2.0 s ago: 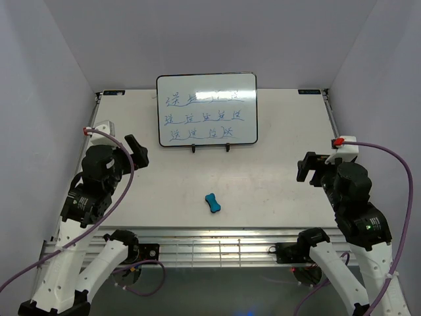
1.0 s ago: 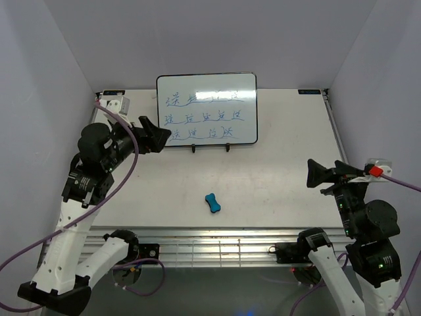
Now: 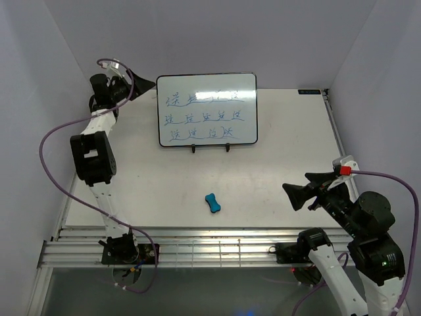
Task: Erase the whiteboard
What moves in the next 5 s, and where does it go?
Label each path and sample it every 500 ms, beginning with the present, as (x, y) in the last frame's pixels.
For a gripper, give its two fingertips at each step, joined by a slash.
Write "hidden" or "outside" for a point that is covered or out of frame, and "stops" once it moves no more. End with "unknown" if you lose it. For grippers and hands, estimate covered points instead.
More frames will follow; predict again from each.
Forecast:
robot's left gripper: (146, 89)/(154, 84) (162, 96)/(165, 92) (173, 87)/(176, 85) (174, 88)/(176, 88) (175, 89)/(175, 87) (173, 92)/(174, 90) (171, 87)/(173, 86) stops

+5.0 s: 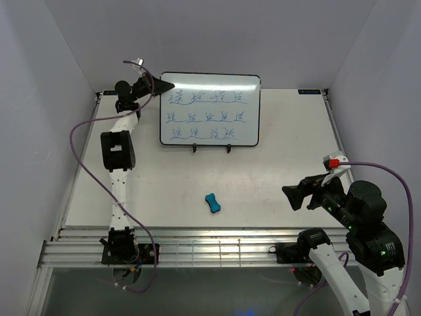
black-framed whiteboard: (210, 109) (209, 109) (209, 106) (217, 99) (227, 89) (210, 123) (180, 152) (171, 146) (170, 147) (172, 147) (174, 147)
robot's left gripper: (173, 85)/(173, 85) (171, 84)/(171, 84) (170, 79)/(170, 79) (179, 71)/(179, 71) (186, 51)/(186, 51) (166, 88)/(166, 88) (143, 123)/(144, 123) (133, 111)/(134, 111) (134, 113)/(135, 113) (139, 113)/(140, 113) (141, 113)/(142, 113)
robot's right gripper: (283, 186)/(304, 177) (283, 186)/(305, 177) (284, 187)/(305, 178) (284, 188)/(304, 179) (285, 187)/(306, 178) (278, 191)/(297, 180) (257, 198)/(270, 191) (227, 202)/(244, 193) (199, 201)/(216, 190) (205, 202)/(217, 194) (208, 203)/(217, 197)

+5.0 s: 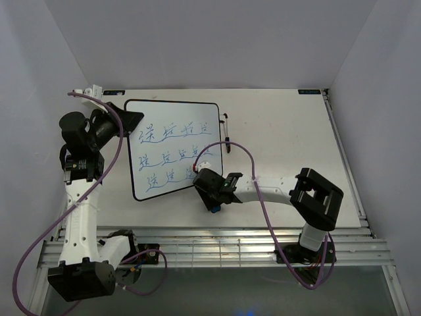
black-framed whiteboard: (174, 147) (176, 147) (198, 166) (223, 187) (223, 192) (223, 196) (222, 199) (222, 198) (222, 199) (220, 200) (219, 201)
blue bone-shaped eraser: (212, 203) (212, 203) hidden (207, 178) hidden hidden hidden hidden hidden (208, 179) (210, 184)
robot's left gripper: (141, 113)/(142, 113) (143, 113)/(144, 113) (168, 132)/(169, 132) (185, 156)/(185, 156) (186, 162)/(186, 161) (185, 164)/(186, 164) (183, 167)/(183, 166) (183, 167)/(183, 166) (182, 167)/(183, 166) (180, 168)/(181, 167) (177, 168)/(179, 167)
robot's right gripper: (208, 203)/(217, 197) (211, 204)/(217, 200) (229, 183)/(235, 179) (205, 178)/(211, 174) (183, 182)/(189, 178) (203, 178)/(210, 174) (175, 188)/(180, 183) (186, 194)/(191, 189) (208, 180)/(214, 177) (222, 176)/(228, 173) (217, 186)/(222, 183)

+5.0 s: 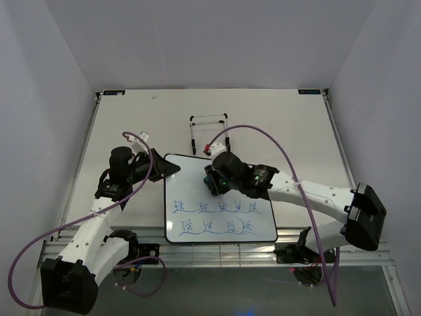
black-framed whiteboard: (218, 201) (217, 201) (214, 200) (212, 199) (211, 198) (210, 198) (209, 197) (209, 196) (209, 196) (205, 196) (203, 196)
blue bone-shaped eraser: (210, 184) (222, 183) (250, 186) (239, 192) (238, 195) (251, 190) (253, 193) (253, 192) (247, 195) (207, 202) (244, 205)
robot's left gripper: (177, 168)/(179, 167) (174, 168)/(177, 168) (172, 167)/(175, 166) (169, 165)/(172, 164) (168, 165)/(172, 163) (168, 164)/(171, 163) (166, 163)/(169, 162) (165, 163)/(168, 161) (164, 163)/(168, 162) (161, 164)/(165, 163) (157, 165)/(161, 162)
robot's right gripper: (209, 187)/(215, 183) (220, 185)/(225, 183) (247, 187)/(252, 186) (251, 190)/(256, 189) (240, 195)/(244, 193) (245, 190)/(250, 189) (252, 194)/(258, 193) (248, 192)/(253, 191) (246, 195)/(252, 193) (203, 204)/(207, 201) (250, 209)/(256, 207)

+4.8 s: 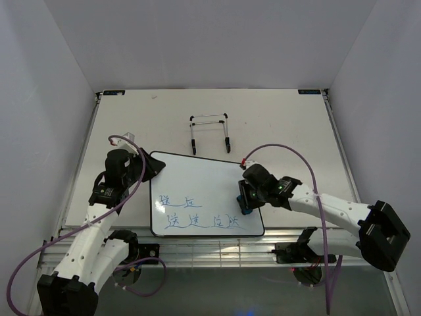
blue bone-shaped eraser: (244, 205) (244, 205) (215, 188) (231, 188) (245, 193) (175, 198) (175, 201) (177, 207) (185, 216) (207, 222) (179, 218)
robot's left gripper: (158, 165)/(162, 163) (154, 164)/(159, 162) (153, 164)/(158, 161) (153, 164)/(158, 161) (153, 164)/(158, 161) (152, 164)/(157, 161) stops
robot's right gripper: (240, 205)/(246, 204) (240, 206)/(245, 204) (213, 189)/(218, 187) (234, 189)/(239, 188) (247, 194)/(252, 193) (180, 199)/(185, 196) (162, 203)/(167, 198) (204, 203)/(209, 200) (150, 228)/(154, 222) (220, 225)/(225, 222) (177, 219)/(182, 214)

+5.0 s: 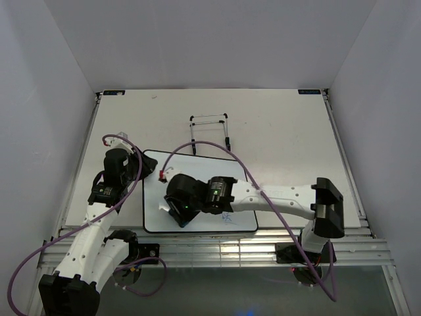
black-framed whiteboard: (198, 193) (199, 194) (198, 193) (198, 193) (197, 193) (192, 192) (185, 193) (187, 194) (195, 196) (203, 195) (201, 188)
blue bone-shaped eraser: (178, 218) (197, 216) (233, 218) (227, 218) (229, 220) (231, 221) (252, 229) (273, 194) (279, 181) stops
robot's left gripper: (149, 164)/(155, 161) (149, 165)/(155, 162) (149, 164)/(155, 161) (148, 163)/(154, 160) (147, 164)/(153, 161) (144, 163)/(150, 160) (131, 160)/(138, 156) (138, 156)/(143, 155) (151, 157)/(154, 155) (158, 155)/(161, 153) (165, 146)/(166, 145)
robot's right gripper: (177, 219)/(182, 214) (197, 218)/(202, 214) (234, 219)/(239, 217) (180, 218)/(185, 214) (229, 222)/(234, 221) (231, 223)/(237, 222) (253, 232)/(259, 230) (267, 182)/(273, 182) (275, 182)/(283, 183) (274, 174)/(290, 175) (277, 166)/(298, 168)

